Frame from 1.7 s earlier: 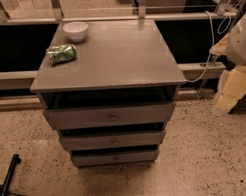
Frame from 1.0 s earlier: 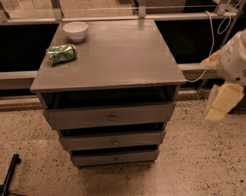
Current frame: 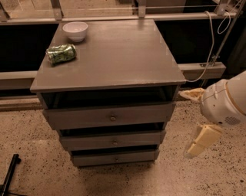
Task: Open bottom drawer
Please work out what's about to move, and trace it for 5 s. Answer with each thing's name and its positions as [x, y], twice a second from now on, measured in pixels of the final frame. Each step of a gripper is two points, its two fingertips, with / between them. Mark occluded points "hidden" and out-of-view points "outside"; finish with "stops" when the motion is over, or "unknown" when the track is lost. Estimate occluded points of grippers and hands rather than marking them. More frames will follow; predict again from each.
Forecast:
robot gripper with yellow fingers: [179, 93]/[186, 156] [163, 111]/[171, 171] [148, 130]/[157, 185] [138, 143]/[147, 194] [139, 146]/[147, 194] [141, 149]/[146, 194] [140, 150]/[146, 194] [137, 149]/[145, 191] [136, 151]/[145, 189] [138, 155]/[145, 190] [138, 157]/[144, 191]

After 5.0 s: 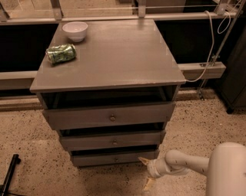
robot gripper with yellow fingers: [138, 157]/[144, 191] [137, 156]/[143, 189] [136, 155]/[142, 187] [135, 151]/[140, 183] [134, 147]/[138, 178] [133, 148]/[136, 171] [133, 148]/[133, 165] [132, 152]/[133, 167] [131, 156]/[133, 168] [133, 148]/[137, 177] [134, 147]/[137, 176]

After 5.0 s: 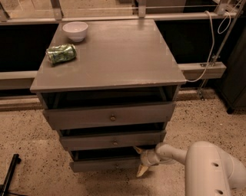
grey wooden drawer: [115, 158] [115, 158] [115, 159] [115, 162] stops
robot gripper with yellow fingers: [134, 147]/[137, 176] [133, 151]/[136, 172] [133, 157]/[135, 173] [133, 165]/[137, 180] [135, 169]/[139, 183] [136, 167]/[141, 184] [133, 154]/[141, 185] [132, 152]/[138, 181] [132, 158]/[137, 179] [131, 163]/[136, 179] [134, 173]/[137, 182]

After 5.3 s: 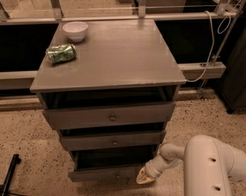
grey wooden drawer: [115, 164] [115, 164] [115, 164] [115, 164] [115, 164] [115, 165] [116, 168] [116, 167] [116, 167] [116, 167] [116, 170]
robot gripper with yellow fingers: [136, 181]/[138, 183] [138, 178]/[138, 180] [136, 167]/[139, 181] [134, 158]/[138, 183] [133, 159]/[136, 180] [133, 164]/[134, 176] [133, 170]/[134, 180] [132, 169]/[134, 180] [131, 164]/[136, 187] [131, 163]/[140, 193] [134, 172]/[139, 194]

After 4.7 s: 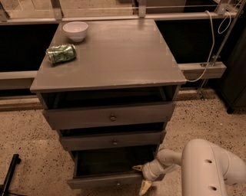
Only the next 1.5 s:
grey wooden drawer: [116, 167] [116, 171] [116, 174] [117, 177]
robot gripper with yellow fingers: [132, 167]/[140, 194] [134, 174]/[138, 194] [135, 180]/[137, 192] [135, 185]/[137, 190]

